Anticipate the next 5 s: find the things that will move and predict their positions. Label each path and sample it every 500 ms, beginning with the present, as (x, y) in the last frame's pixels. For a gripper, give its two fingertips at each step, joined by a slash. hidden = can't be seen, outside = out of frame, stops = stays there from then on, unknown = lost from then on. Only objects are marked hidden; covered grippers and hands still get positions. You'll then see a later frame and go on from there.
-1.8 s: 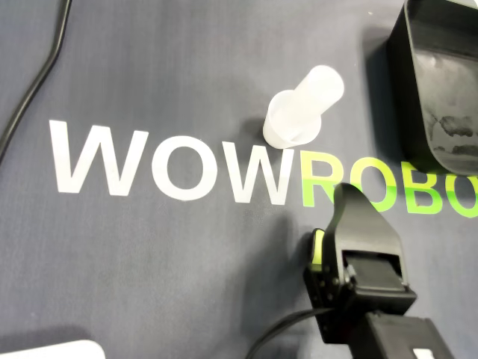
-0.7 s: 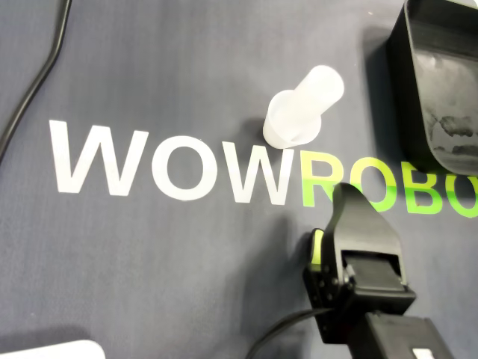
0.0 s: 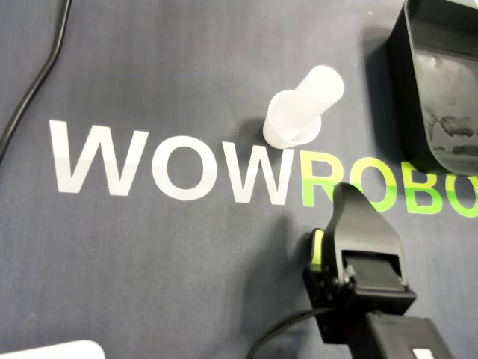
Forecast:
gripper: (320, 204)/(312, 230) (320, 204)/(312, 230) (317, 204)/(309, 230) (317, 203)/(309, 229) (340, 151)/(330, 180) (371, 83)/(385, 108) outside/(408, 16) (319, 15)/(355, 25) (284, 51)/(318, 57) (271, 61)/(303, 66) (280, 68)/(301, 71)

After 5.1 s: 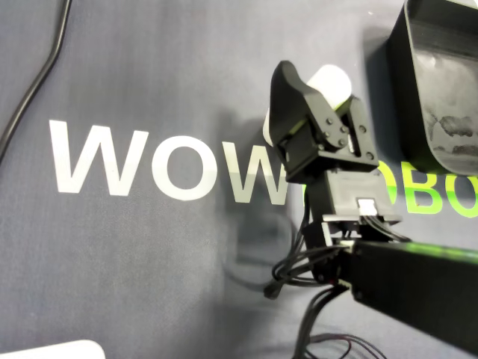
white plastic tube: (313, 100) (335, 81) (358, 62) (411, 24) hidden hidden hidden hidden hidden (402, 49) (356, 64)
gripper: (282, 70)/(301, 73) (290, 67)/(298, 69) (310, 40)/(315, 42) outside outside outside outside outside outside (359, 22)/(364, 25) (317, 36)/(324, 37)

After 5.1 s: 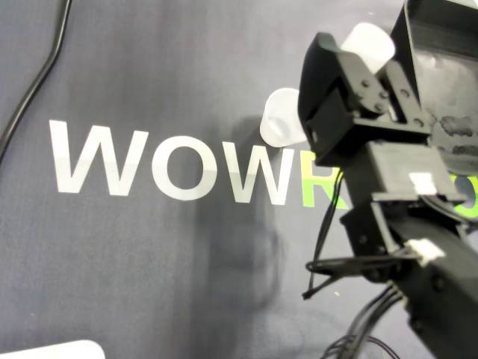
white plastic tube: (347, 67) (327, 76) (327, 77) hidden hidden hidden (314, 96) stops
gripper: (312, 38)/(319, 39) (299, 44)/(305, 45) (302, 42)/(310, 43) (298, 34)/(323, 36) outside (348, 154)/(338, 181) (330, 200)/(322, 226) (325, 209)/(318, 235) stops

